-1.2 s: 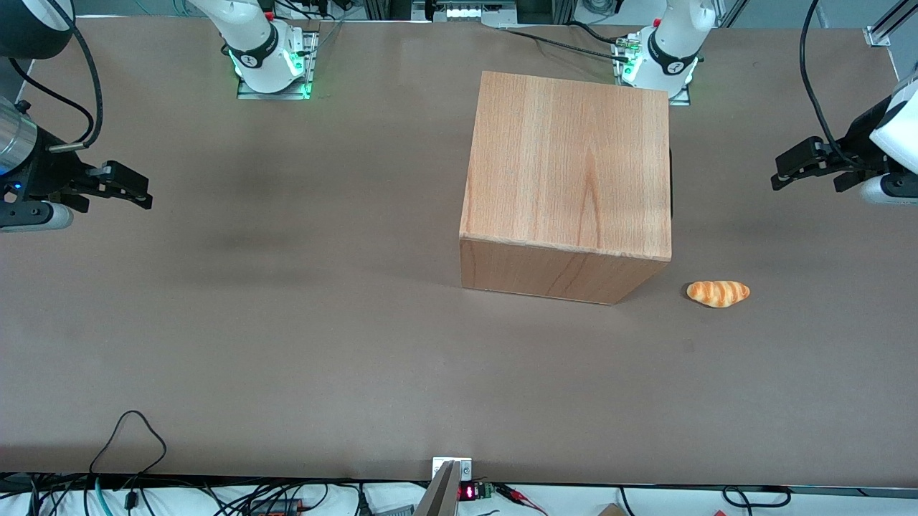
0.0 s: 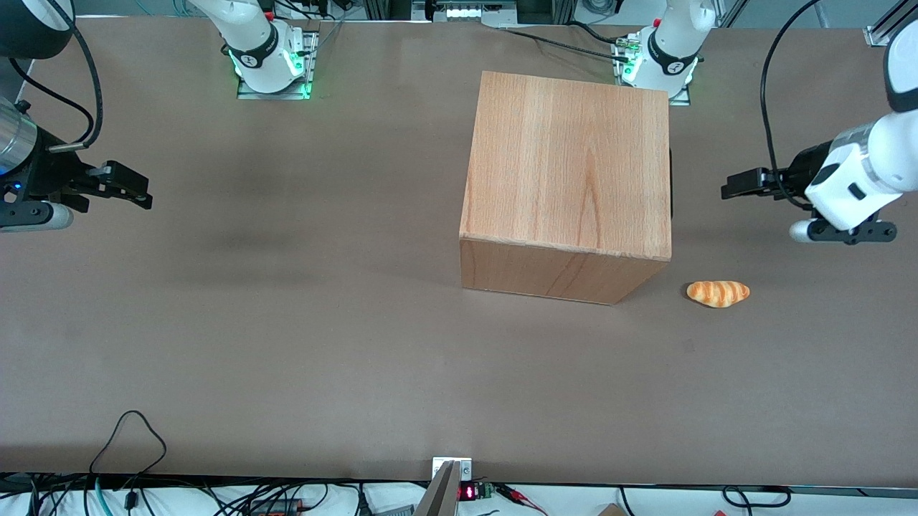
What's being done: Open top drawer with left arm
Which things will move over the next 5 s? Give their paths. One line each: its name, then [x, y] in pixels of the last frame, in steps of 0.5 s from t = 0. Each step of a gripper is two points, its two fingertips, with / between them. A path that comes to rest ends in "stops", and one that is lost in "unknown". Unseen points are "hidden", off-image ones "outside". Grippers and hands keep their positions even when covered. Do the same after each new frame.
wooden top drawer with black handle: [588, 192] [588, 192] [588, 192] [588, 192] [588, 192] [588, 192] [588, 192] [602, 193] [644, 195] [671, 198] [693, 200]
gripper: [724, 194]/[771, 195] [705, 197]/[750, 198] [696, 197]/[739, 200] [686, 192]/[727, 196] [674, 187]/[713, 191] [668, 187]/[706, 192] [660, 195]/[697, 201] [671, 200]/[708, 205] [718, 215]/[754, 215] [750, 217]/[787, 215] [771, 219]/[808, 219]

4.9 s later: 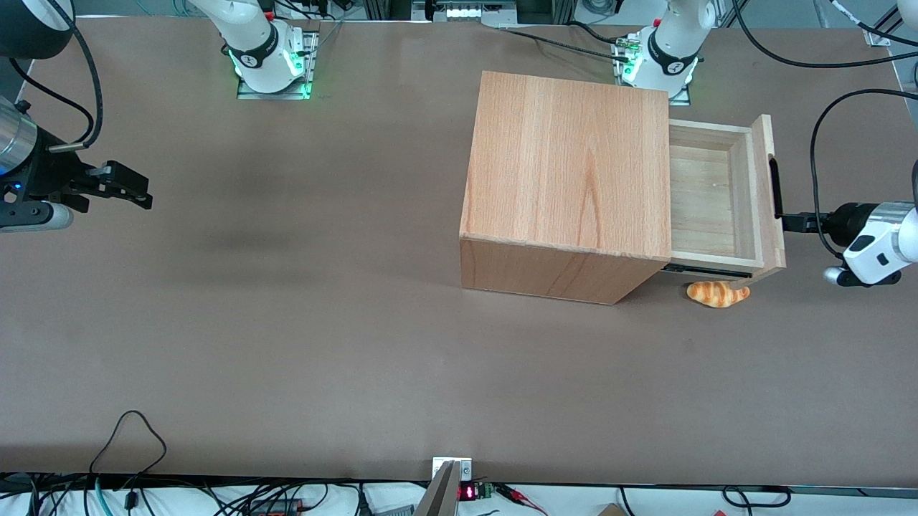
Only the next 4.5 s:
wooden top drawer with black handle: [690, 199] [702, 201] [716, 201] [724, 202] stops
gripper: [767, 219]/[804, 218] [780, 220]/[816, 221] [793, 220]/[828, 221] [801, 221]/[835, 222] [810, 222]/[846, 224] [828, 217]/[865, 220] [849, 193]/[893, 197] [793, 161]/[848, 163] [796, 177]/[854, 177] [796, 175]/[854, 175]

